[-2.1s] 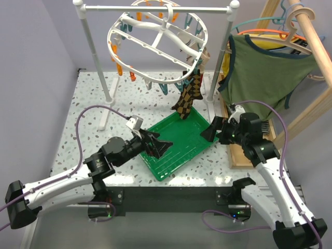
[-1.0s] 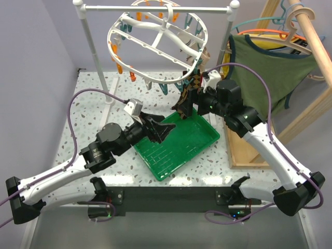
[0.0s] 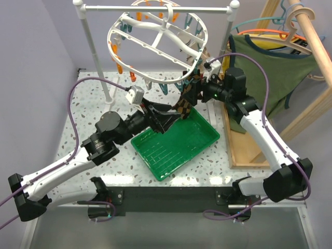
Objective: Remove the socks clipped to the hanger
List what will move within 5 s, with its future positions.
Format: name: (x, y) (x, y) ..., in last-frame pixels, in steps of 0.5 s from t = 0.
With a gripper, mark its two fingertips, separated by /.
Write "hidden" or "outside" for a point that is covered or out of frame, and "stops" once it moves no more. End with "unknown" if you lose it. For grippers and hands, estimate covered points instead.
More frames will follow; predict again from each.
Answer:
brown argyle sock: (185, 99) (183, 100) (183, 100) (177, 103) (175, 110) (173, 110) (170, 113) (168, 118) (168, 124) (170, 126) (173, 128)
brown argyle sock: (192, 91) (191, 91) (191, 91) (190, 91) (187, 93) (186, 93) (184, 94) (183, 94) (182, 96) (183, 99) (185, 99)
red sock with beige cuff: (201, 73) (201, 73) (201, 73) (201, 75) (199, 82) (198, 84) (197, 85) (196, 86) (194, 89) (194, 95) (191, 91)
red sock with beige cuff: (202, 65) (202, 65) (202, 65) (203, 68) (203, 77) (202, 79) (202, 81) (201, 82) (200, 85) (201, 91) hidden
white sock with black stripes: (191, 51) (191, 51) (192, 51) (194, 53) (197, 56) (199, 58) (199, 60) (200, 61) (202, 63) (205, 65) (204, 66)
robot's left gripper: (172, 106)/(180, 113) (173, 112)/(179, 121) (175, 115)/(181, 124) (169, 110)/(182, 121) (161, 125)/(174, 134) (165, 126)/(179, 134) (174, 129)/(174, 129) (172, 136)/(172, 136) (172, 146)/(172, 146) (174, 148)/(174, 148) (175, 148)/(175, 148)
robot's right gripper: (182, 96)/(195, 87) (181, 98)/(190, 87) (179, 98)/(182, 93) (174, 103)/(174, 103) (175, 106)/(175, 106) (173, 108)/(173, 108) (170, 110)/(170, 110) (170, 112)/(173, 111) (169, 99)/(176, 96) (164, 90)/(174, 85) (162, 89)/(173, 83)

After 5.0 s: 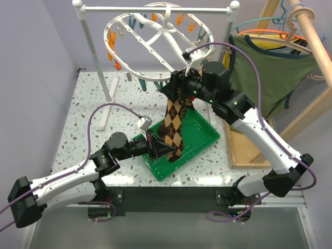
brown argyle sock: (173, 128) (173, 128) (173, 128) (163, 161) (170, 146) (167, 151) (169, 151) stops
robot's left gripper: (175, 148)/(175, 148) (176, 149)/(176, 149) (176, 149)/(176, 149) (175, 151)/(175, 151) (176, 146)/(176, 146) (172, 145)/(173, 146) (163, 144)/(170, 148) (168, 126)/(176, 129) (180, 109)/(191, 112) (188, 103)/(190, 104) (183, 109)/(185, 110)
robot's right gripper: (162, 89)/(173, 83) (164, 86)/(173, 81) (163, 86)/(169, 83) (164, 84)/(167, 82) (164, 84)/(167, 83) (164, 85)/(168, 83) (163, 85)/(167, 83) (162, 85)/(166, 84) (161, 85)/(165, 84) stops

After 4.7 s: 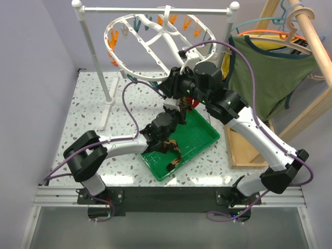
brown argyle sock: (183, 101) (180, 105) (183, 105) (185, 104) (184, 112) (182, 120) (182, 123) stops
white sock with black stripes: (207, 68) (207, 69) (208, 70) (208, 70) (208, 70) (208, 71) (209, 72) stops
robot's left gripper: (187, 106)/(187, 106) (178, 109)/(191, 116) (180, 108)/(194, 116) (187, 106)/(188, 107) (183, 117)/(183, 117) (185, 127)/(185, 127) (185, 129)/(185, 129) stops
robot's right gripper: (159, 86)/(163, 85) (159, 86)/(163, 85) (159, 88)/(163, 87) (158, 88)/(162, 87) (156, 93)/(167, 90) (169, 100)/(182, 96) (170, 95)/(184, 90) (168, 86)/(182, 81) (167, 83)/(181, 78) stops

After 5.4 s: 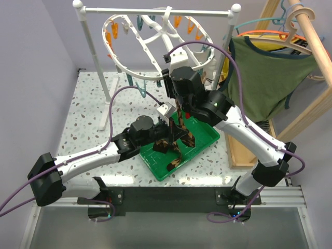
white round clip hanger: (158, 45) (159, 44) (163, 44) (166, 44) (166, 47) (166, 47) (167, 48) (167, 48) (169, 48) (168, 47) (167, 45)
brown argyle sock: (183, 123) (180, 131) (175, 140) (169, 148) (170, 152) stops
red sock with beige cuff: (187, 99) (181, 97) (187, 100) (181, 100) (185, 103) (183, 103) (187, 103) (188, 104) (192, 111) (194, 116) (197, 121)
red sock with beige cuff: (200, 93) (198, 94) (201, 94) (201, 94) (197, 98) (195, 99) (198, 101) (196, 101) (201, 105) hidden (204, 100)
white sock with black stripes: (209, 74) (208, 75) (212, 76) (215, 78) (215, 80) (216, 82) (217, 82) (215, 82) (219, 83) (218, 83) (217, 82)
robot's left gripper: (187, 131)/(187, 131) (186, 134)/(186, 134) (176, 137)/(177, 138) (166, 140)/(175, 146) (164, 131)/(179, 136) (176, 115)/(185, 119) (180, 113)/(186, 115) (187, 112)/(187, 112) (192, 122)/(192, 122) (197, 129)/(197, 129) (201, 135)/(201, 135)
robot's right gripper: (169, 81)/(176, 78) (171, 78)/(173, 78) (170, 79)/(173, 78) (168, 80)/(171, 79) (170, 80)/(173, 79) (170, 81)/(173, 80) (171, 81)/(174, 81) (170, 82)/(173, 81) (171, 87)/(180, 85) (178, 95)/(190, 92) (177, 85)/(190, 82)

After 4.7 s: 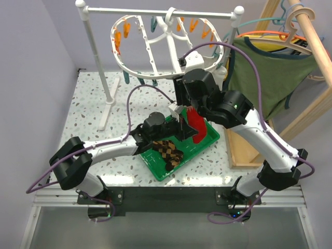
red sock with beige cuff: (196, 119) (198, 124) (200, 124) (200, 124) (198, 134) (193, 137) (185, 145) (186, 143) stops
red sock with beige cuff: hidden (204, 100) (203, 100) (202, 100) (201, 99) (200, 100) (197, 101) (195, 101) (195, 102) (196, 105) (200, 109)
robot's left gripper: (198, 132)/(198, 132) (203, 137)/(203, 137) (205, 136)/(205, 136) (205, 136)/(205, 136) (205, 136)/(205, 136) (198, 138)/(198, 138) (179, 141)/(187, 146) (178, 127)/(191, 135) (185, 110)/(199, 120) (202, 113)/(203, 113) (202, 117)/(202, 117)
robot's right gripper: (178, 91)/(191, 87) (178, 84)/(191, 80) (181, 83)/(191, 79) (182, 82)/(190, 80) (182, 81)/(189, 79) (181, 82)/(187, 80) (179, 82)/(185, 80) (175, 83)/(182, 81) (178, 83)/(185, 81) (176, 84)/(182, 82) (173, 89)/(183, 86)

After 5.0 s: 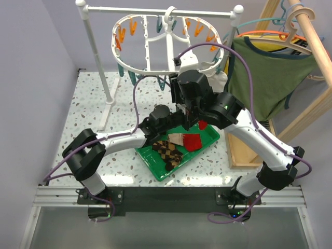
white round clip hanger: (168, 45) (167, 45) (166, 45) (165, 46) (165, 47) (166, 46) (167, 47) (166, 48) (166, 49) (164, 49) (161, 48)
red sock with beige cuff: (200, 108) (201, 116) (201, 119) (203, 123) (204, 127) (203, 129) (202, 130) (198, 132) (196, 134) stops
white sock with black stripes: (217, 86) (216, 86) hidden hidden (211, 87) (212, 86) (214, 86) (213, 87) (212, 88) (208, 90) (210, 87)
robot's left gripper: (202, 117)/(202, 117) (203, 130)/(203, 130) (205, 136)/(205, 136) (208, 139)/(208, 139) (208, 143)/(208, 143) (206, 146)/(206, 146) (203, 147)/(203, 147) (200, 153)/(200, 153) (199, 155)/(199, 155) stops
robot's right gripper: (173, 88)/(183, 85) (177, 97)/(189, 94) (191, 94)/(205, 92) (188, 87)/(202, 84) (191, 95)/(207, 92) (195, 91)/(208, 90) (201, 90)/(208, 91) (205, 83)/(209, 83) (193, 89)/(195, 87) (189, 88)/(191, 86) (187, 84)/(190, 84)

